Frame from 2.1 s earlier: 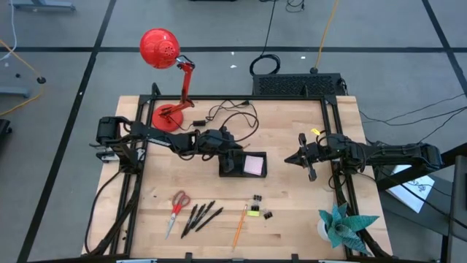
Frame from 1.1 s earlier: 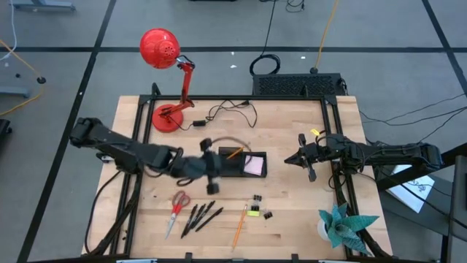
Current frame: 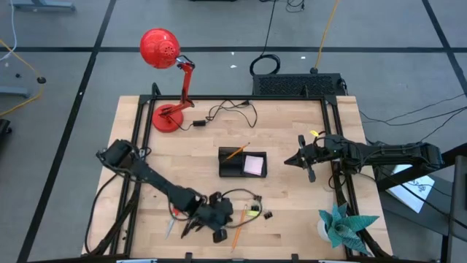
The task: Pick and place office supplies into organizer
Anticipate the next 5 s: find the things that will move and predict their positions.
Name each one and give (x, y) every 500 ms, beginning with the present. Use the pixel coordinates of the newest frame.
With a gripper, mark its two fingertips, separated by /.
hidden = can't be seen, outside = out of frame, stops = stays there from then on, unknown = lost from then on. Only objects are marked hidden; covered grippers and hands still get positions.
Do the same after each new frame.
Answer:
robot's left gripper: (232, 221)/(232, 221) (236, 220)/(236, 220) (239, 217)/(239, 217) (245, 211)/(248, 215) (240, 214)/(246, 222) (241, 213)/(246, 221) (240, 210)/(246, 217) (236, 210)/(241, 218) (237, 210)/(241, 215) (241, 212)/(243, 216) (235, 211)/(238, 215)

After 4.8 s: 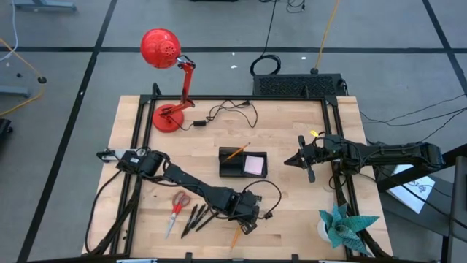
orange pencil: (239, 229) (235, 229) (233, 227) (228, 220) (227, 207) hidden (246, 164) (249, 150) (249, 148) (247, 149) (243, 150)
black pen: (189, 221) (189, 221) (189, 221) (189, 221) (184, 215) stops
black pen: (195, 219) (195, 219) (195, 219) (194, 219) (189, 213) stops
black pen: (203, 215) (203, 215) (203, 215) (202, 214) (197, 207) stops
black pen: (209, 219) (209, 219) (209, 219) (208, 217) (202, 208) stops
robot's left gripper: (237, 210)/(240, 215) (232, 211)/(234, 215) (229, 210)/(232, 215) (230, 212)/(230, 213) (240, 202)/(240, 204) (249, 190)/(250, 192) (261, 164)/(261, 165) (261, 147)/(261, 148) (261, 143)/(261, 144) (258, 147)/(258, 148) (257, 150)/(257, 151)

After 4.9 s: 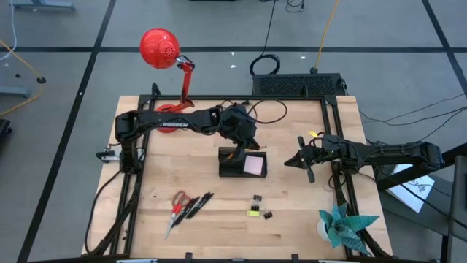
robot's left gripper: (258, 148)/(258, 149) (255, 150)/(255, 150) (253, 143)/(253, 144) (250, 148)/(250, 151) (253, 148)/(253, 157) (257, 148)/(258, 157) (255, 147)/(256, 155) (254, 145)/(254, 152) (259, 146)/(259, 148) (267, 139)/(267, 141) (270, 142)/(270, 144)

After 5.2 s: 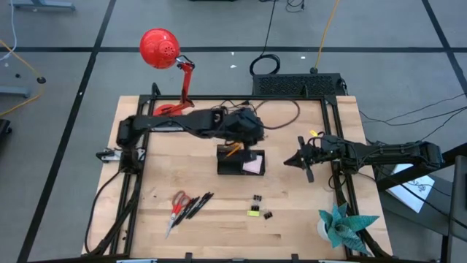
robot's left gripper: (263, 136)/(263, 137) (248, 131)/(249, 132) (244, 136)/(245, 138) (237, 136)/(237, 137) (239, 139)/(240, 141) (241, 143)/(241, 145) (241, 142)/(242, 149) (229, 140)/(231, 150) (212, 178)/(212, 178) (214, 180)/(214, 180) (207, 186)/(207, 186)

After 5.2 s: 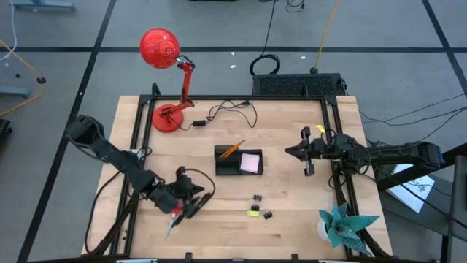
red-handled scissors: (177, 210) (177, 210) (177, 210) (177, 210) (176, 210) (176, 210) (176, 210) (165, 202) (154, 194) stops
black pen: (182, 213) (182, 213) (182, 213) (182, 213) (182, 213) (182, 213) (182, 213) (176, 207) (169, 201) stops
black pen: (188, 211) (188, 211) (188, 211) (188, 211) (188, 211) (188, 211) (188, 211) (181, 205) (174, 199) stops
black pen: (196, 205) hidden hidden (196, 205) (197, 205) (197, 205) (197, 205) (199, 205) (201, 205) (209, 199) (223, 174)
robot's left gripper: (205, 189)/(205, 189) (212, 197)/(213, 204) (207, 195)/(210, 205) (206, 198)/(208, 204) (208, 201)/(209, 207) (205, 197)/(207, 203) (199, 191)/(202, 197) (199, 191)/(202, 197) (202, 195)/(203, 195) (220, 193)/(221, 194) (236, 168)/(236, 170)

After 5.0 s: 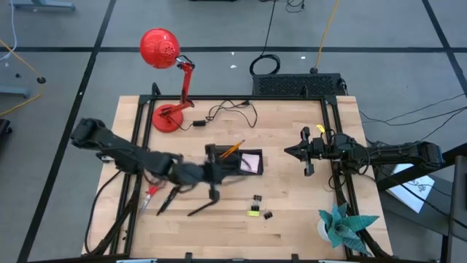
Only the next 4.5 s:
black pen: (223, 174) (225, 153) (229, 149) (231, 153) stops
robot's left gripper: (236, 168)/(236, 170) (232, 147)/(233, 149) (236, 144)/(236, 147) (237, 148)/(238, 150) (237, 147)/(238, 154) (216, 161)/(217, 168) (206, 194)/(208, 202) (208, 196)/(211, 207) (206, 197)/(208, 205) (209, 201)/(209, 202)

